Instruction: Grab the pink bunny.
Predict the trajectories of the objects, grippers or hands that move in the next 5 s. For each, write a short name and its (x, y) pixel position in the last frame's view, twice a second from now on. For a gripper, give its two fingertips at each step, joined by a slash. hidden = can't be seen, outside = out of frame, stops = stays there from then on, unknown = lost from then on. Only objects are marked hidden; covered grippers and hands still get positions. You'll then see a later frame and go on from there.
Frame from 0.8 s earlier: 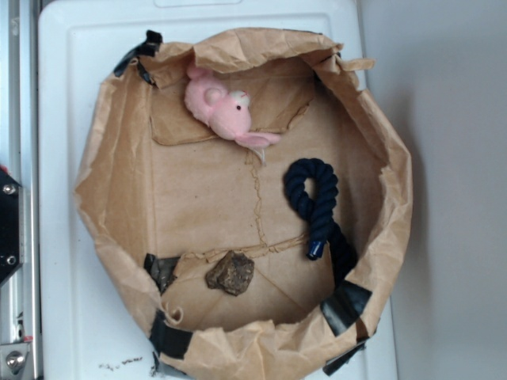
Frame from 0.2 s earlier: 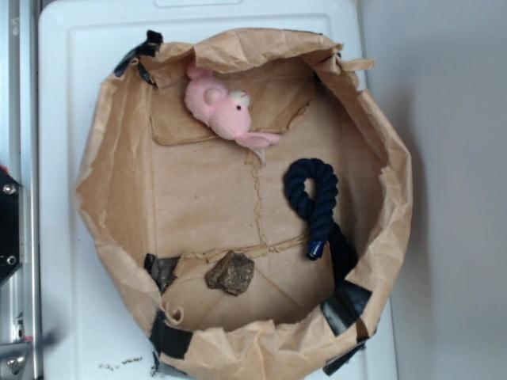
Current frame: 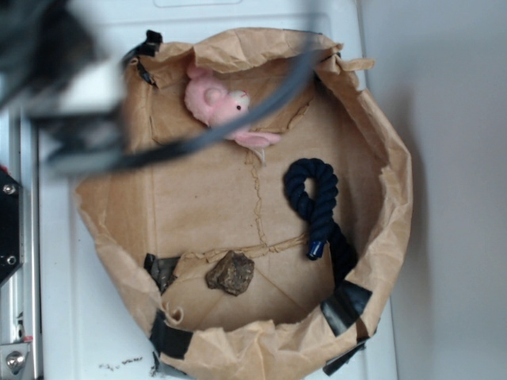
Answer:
black robot gripper: outside outside outside outside (256, 114)/(229, 38) (270, 131)/(230, 65) (280, 149)/(234, 85) (285, 169)/(236, 107) (264, 174)/(219, 111) (253, 175)/(210, 111) (253, 175)/(210, 111)

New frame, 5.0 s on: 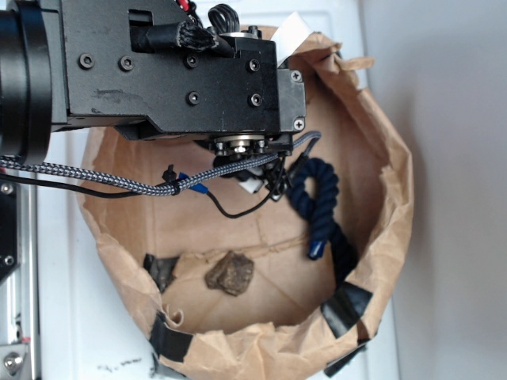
pink plush bunny: hidden hidden hidden hidden (223, 108) (212, 114) (184, 139) (184, 141) (177, 142) (180, 145) (196, 151)
black robot gripper: (253, 175)/(210, 111) (266, 193)/(230, 119) (241, 216)/(234, 123) (252, 200)/(257, 111) (262, 184)/(281, 99) (210, 188)/(242, 109) (184, 202)/(215, 120) (188, 197)/(212, 127) (187, 192)/(204, 139) (194, 190)/(208, 146) (211, 190)/(223, 146)

